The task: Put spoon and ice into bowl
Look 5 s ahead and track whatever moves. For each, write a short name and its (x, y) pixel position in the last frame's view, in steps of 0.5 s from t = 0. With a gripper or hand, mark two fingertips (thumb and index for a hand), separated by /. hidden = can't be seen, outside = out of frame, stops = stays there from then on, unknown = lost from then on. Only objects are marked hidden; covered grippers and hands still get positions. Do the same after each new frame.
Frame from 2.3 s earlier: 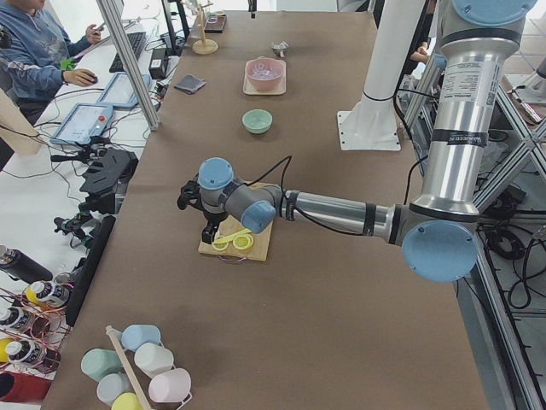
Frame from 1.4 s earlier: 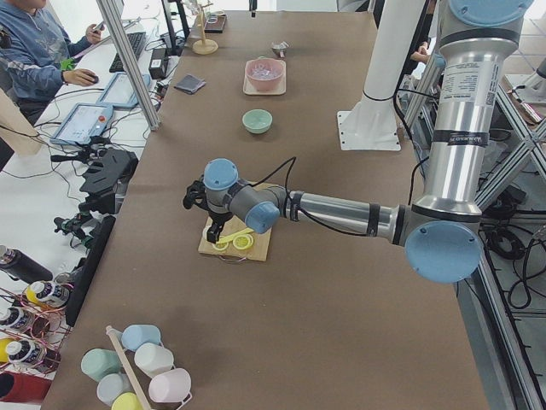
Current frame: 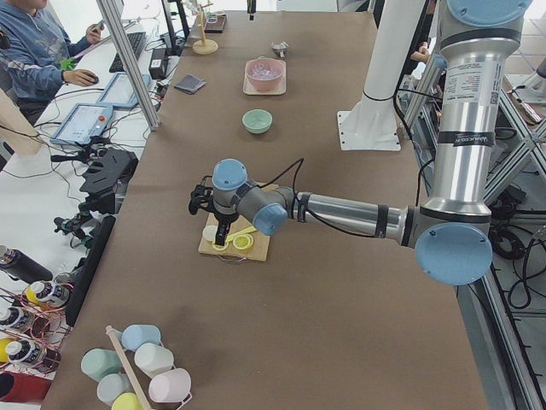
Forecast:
clear ice cube: (266, 72) (266, 72) (266, 72) (266, 72) (266, 72) (266, 72) (266, 71) (266, 71) (266, 81) (265, 92) (265, 103)
robot's left gripper: (222, 240)/(229, 216) (224, 203)/(229, 182) (235, 188)/(241, 170) (236, 187)/(243, 170) (235, 186)/(242, 170) (235, 186)/(242, 169) (235, 185)/(242, 168) (235, 185)/(242, 168) (235, 184)/(242, 168) (235, 186)/(242, 169) (235, 191)/(242, 174)
robot's right gripper: (251, 20)/(249, 13) (252, 33)/(250, 26) (264, 56)/(261, 50) (269, 67)/(264, 61) (268, 70)/(263, 64) (266, 73)/(261, 68) (266, 73)/(262, 68) (265, 72)/(263, 70) (264, 69)/(262, 67) (262, 78)/(260, 76) (263, 105)/(263, 102)

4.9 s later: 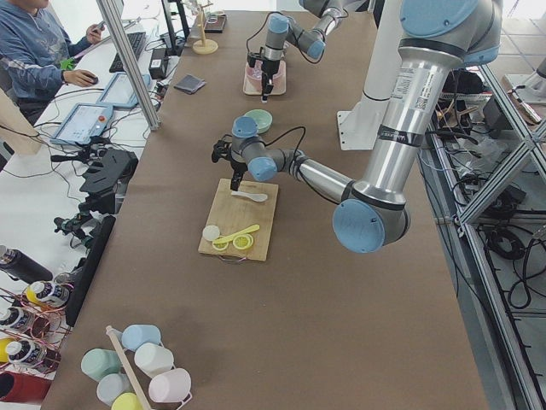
white spoon: (251, 196) (251, 196) (251, 196) (251, 196) (252, 189) (252, 153) (252, 127) stops
clear ice cube: (264, 102) (266, 110) (265, 117) (261, 121) (258, 125) hidden hidden hidden hidden hidden hidden
hand on the left: (89, 73)/(96, 78) (80, 62)/(87, 66) (74, 52)/(79, 55) (71, 44)/(76, 46) (68, 37)/(73, 39) stops
hand on the right: (96, 25)/(102, 30) (91, 25)/(96, 29) (84, 27)/(89, 30) (73, 32)/(80, 35) (65, 36)/(72, 38) stops
robot's left gripper: (235, 190)/(242, 173) (235, 193)/(242, 176) (236, 196)/(242, 180) (238, 199)/(242, 188) (240, 194)/(241, 191) (239, 155)/(240, 152) (244, 123)/(245, 120) (245, 121)/(247, 113) (231, 139)/(236, 124) (205, 171)/(217, 155) (204, 210)/(218, 190)
robot's right gripper: (263, 101)/(262, 98) (265, 114)/(265, 112) (263, 116)/(263, 112) (260, 111)/(259, 102) (260, 105)/(258, 96) (252, 75)/(250, 68) (250, 52)/(247, 45) (250, 48)/(248, 42) (244, 38)/(242, 32) (239, 24)/(237, 18) (239, 15)/(236, 9)

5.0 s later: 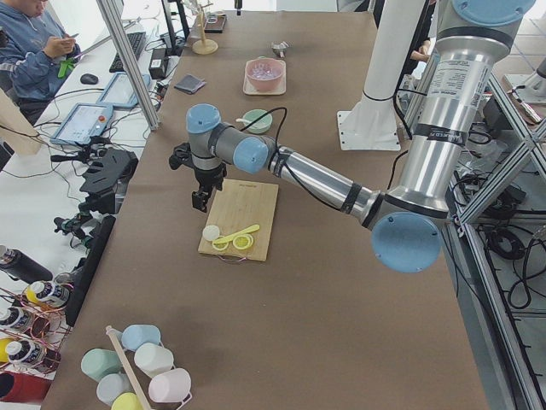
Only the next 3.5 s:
hand on the left: (69, 38)/(74, 40) (69, 38)/(75, 41) (68, 38)/(75, 41) (68, 38)/(75, 42) (68, 39)/(76, 43) (68, 40)/(76, 45) (69, 52)/(74, 56) (70, 61)/(73, 65)
robot's left gripper: (204, 211)/(219, 191) (206, 207)/(220, 187) (210, 219)/(223, 198) (214, 228)/(224, 206) stops

